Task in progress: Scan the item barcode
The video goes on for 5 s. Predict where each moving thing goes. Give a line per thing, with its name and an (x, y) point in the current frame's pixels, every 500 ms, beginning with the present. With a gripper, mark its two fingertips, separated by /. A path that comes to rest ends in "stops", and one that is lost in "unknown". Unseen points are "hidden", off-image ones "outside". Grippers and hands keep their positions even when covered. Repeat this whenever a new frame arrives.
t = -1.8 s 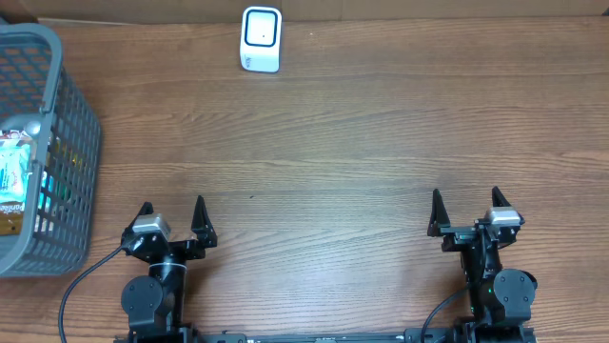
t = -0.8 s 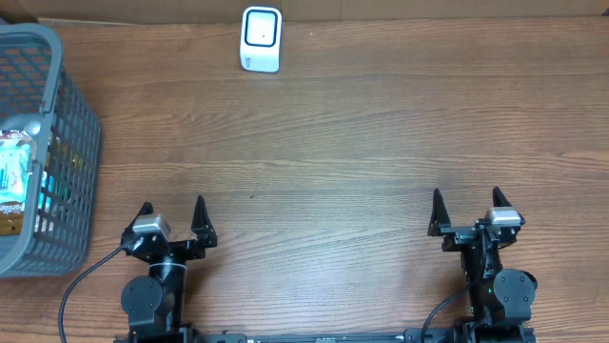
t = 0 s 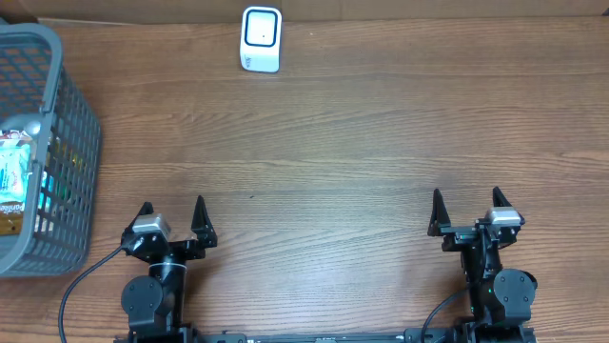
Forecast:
robot's left gripper: (151, 204)/(200, 197) (151, 204)/(199, 197) (151, 204)/(199, 197) (151, 204)/(199, 197) (152, 204)/(200, 197) (152, 204)/(200, 197) (140, 192)/(192, 188) (96, 175)/(173, 182) (90, 81)/(162, 84) (33, 44)/(92, 31) outside/(42, 83)

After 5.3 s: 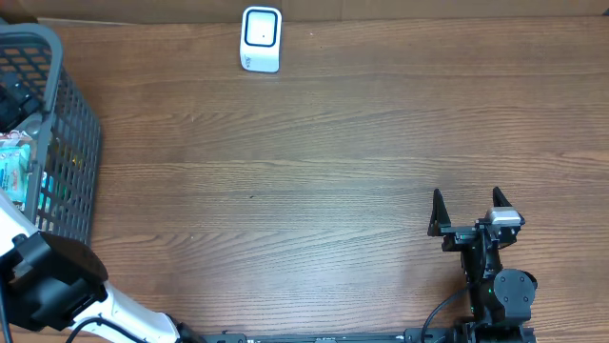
yellow bottle with silver cap: (57, 149) (57, 149) (57, 149) (53, 144) (40, 134) (21, 116) (65, 2) (184, 30) (305, 95) (346, 132) (361, 140)
robot's left gripper: outside/(37, 103) (18, 156)/(51, 129) (43, 160)/(65, 142) (39, 150)/(54, 138) (31, 139)/(46, 128) outside outside (192, 41)/(215, 43) (307, 97)/(322, 107) (344, 129)/(351, 143) (353, 131)/(360, 144)

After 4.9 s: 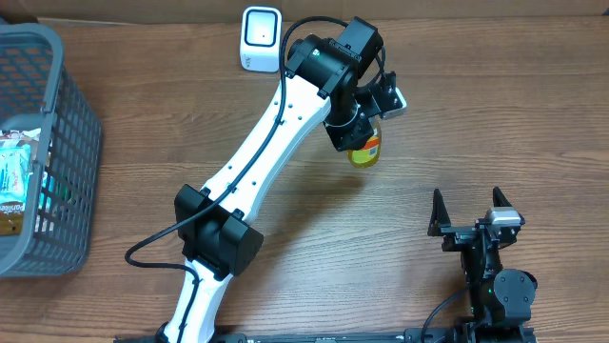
yellow bottle with silver cap: (364, 141) (349, 137) (335, 135) (326, 151) (326, 151) (326, 151) (326, 151) (326, 151) (324, 150) (314, 151) (296, 163)
robot's left gripper: (353, 131)/(360, 145) (341, 127)/(353, 138) (328, 126)/(342, 133) (321, 146)/(336, 149) (310, 146)/(346, 151) (313, 110)/(356, 122) (313, 111)/(357, 130) (316, 137)/(346, 151) (310, 134)/(338, 143) (310, 141)/(325, 146) (270, 147)/(291, 151)

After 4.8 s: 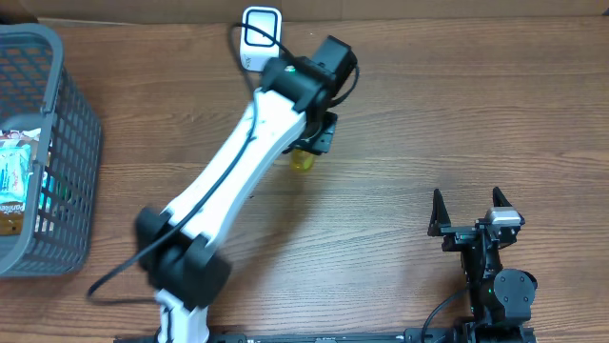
yellow bottle with silver cap: (304, 152) (286, 180) (268, 207) (253, 229) stops
robot's left gripper: (291, 138)/(309, 143) (247, 166)/(269, 168) (225, 219)/(247, 217) (242, 224)/(262, 221) (241, 226)/(262, 225) (230, 228)/(274, 226) (170, 99)/(225, 85) outside outside (16, 203)/(53, 164) (42, 210)/(73, 176)

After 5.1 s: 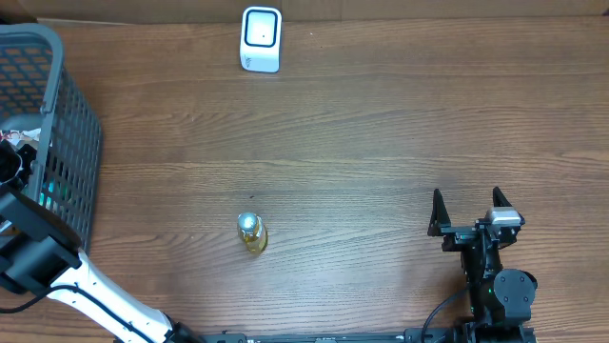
jar with green lid: (63, 191) (63, 191) (56, 181) hidden (48, 30) (242, 60) (321, 150) (332, 184) (330, 203) (326, 207) (326, 207)
robot's left gripper: (43, 209)/(73, 177) (45, 207)/(74, 177) (48, 199)/(71, 176) outside (40, 52)/(75, 30) (228, 78)/(266, 78) (309, 149)/(342, 157) (319, 185)/(349, 189) (305, 205)/(351, 197) (315, 176)/(356, 198) (316, 176)/(348, 209)

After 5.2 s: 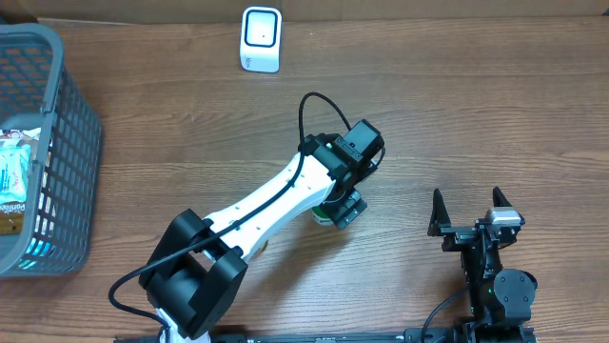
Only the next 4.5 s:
robot's left gripper: (314, 182)/(343, 214) (315, 193)/(336, 214) (309, 206)/(351, 221) (291, 115)/(343, 122) (126, 104)/(166, 60) (30, 135)/(43, 75) outside (12, 228)/(5, 198) (29, 242)/(20, 217) (40, 252)/(30, 225)

